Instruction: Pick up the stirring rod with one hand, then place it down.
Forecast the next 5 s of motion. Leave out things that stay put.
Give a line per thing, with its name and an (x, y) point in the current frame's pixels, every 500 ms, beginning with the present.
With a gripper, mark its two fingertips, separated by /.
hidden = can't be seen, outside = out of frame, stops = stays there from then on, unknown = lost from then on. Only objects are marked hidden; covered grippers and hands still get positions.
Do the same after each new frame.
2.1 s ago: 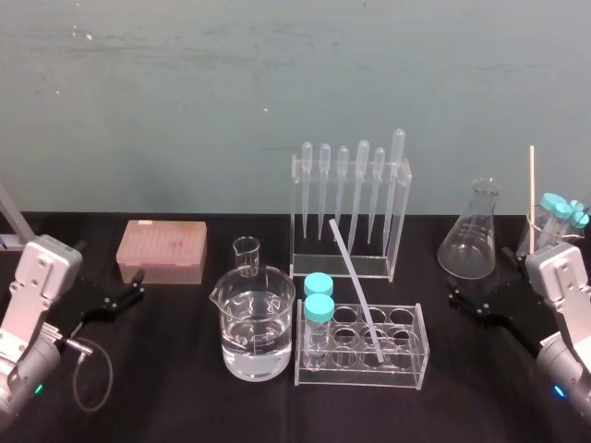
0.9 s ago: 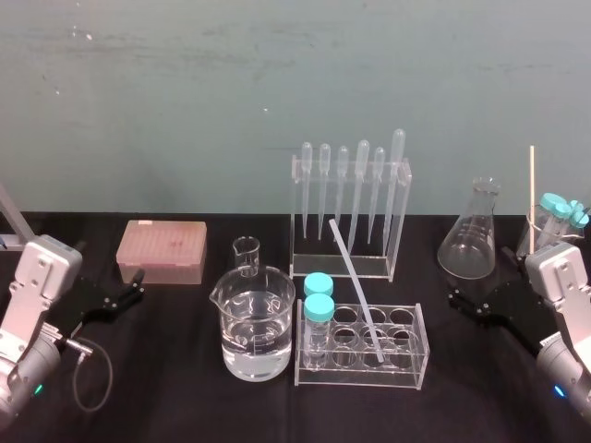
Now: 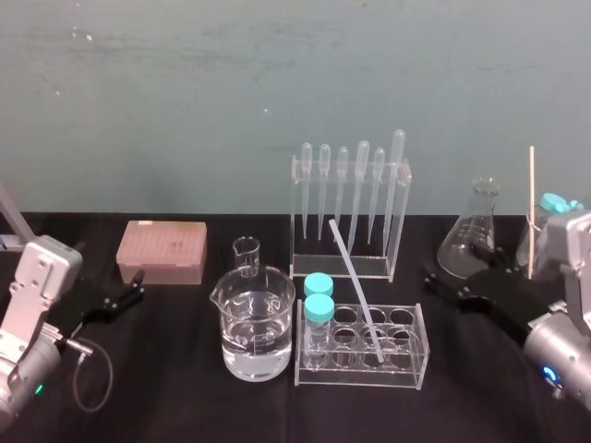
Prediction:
translucent white stirring rod: (356, 290) (356, 290) (356, 290) (356, 290) (356, 290) (356, 290) (359, 289) (377, 238) (394, 187) (413, 165) (424, 163)
robot's right gripper: (419, 262)/(467, 243) (349, 251)/(391, 229) (313, 252)/(353, 230) (310, 252)/(349, 230) (313, 249)/(345, 232) (323, 245)/(338, 237) (331, 242)/(335, 240) (347, 222)/(351, 220) (382, 136)/(386, 133) (416, 102)/(421, 99) (417, 106)/(422, 104)

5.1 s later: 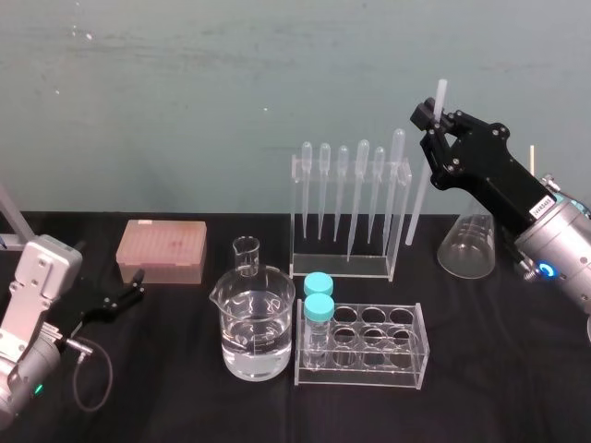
translucent white stirring rod: (426, 162) (425, 165) (427, 167) (426, 170) (424, 172) (422, 174) (413, 191) (399, 219) (389, 240) (381, 255) (374, 270)
robot's right gripper: (416, 107)/(421, 104) (415, 111)/(419, 108) (416, 112)/(420, 110) (415, 115)/(419, 112) (413, 117)/(417, 115) (412, 119)/(417, 116) (411, 121)/(415, 118) (385, 162)/(389, 159) (370, 197)/(373, 194) (357, 206)/(361, 203) (356, 226)/(359, 223)

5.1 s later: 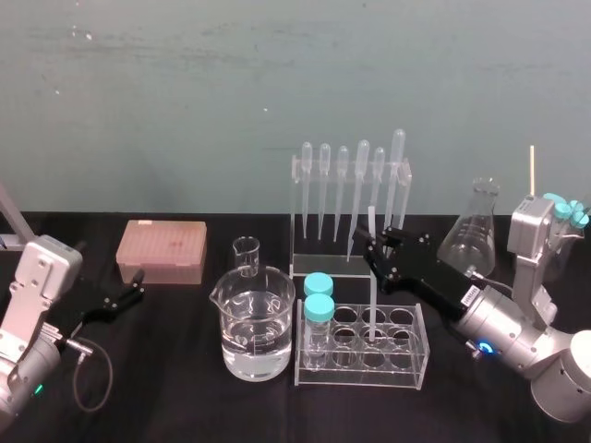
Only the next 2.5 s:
translucent white stirring rod: (372, 273) (366, 280) (360, 286) stops
robot's right gripper: (355, 228)/(358, 225) (352, 242)/(355, 239) (352, 243)/(356, 239) (341, 247)/(361, 229) (396, 213)/(440, 195) (460, 260)/(510, 252)

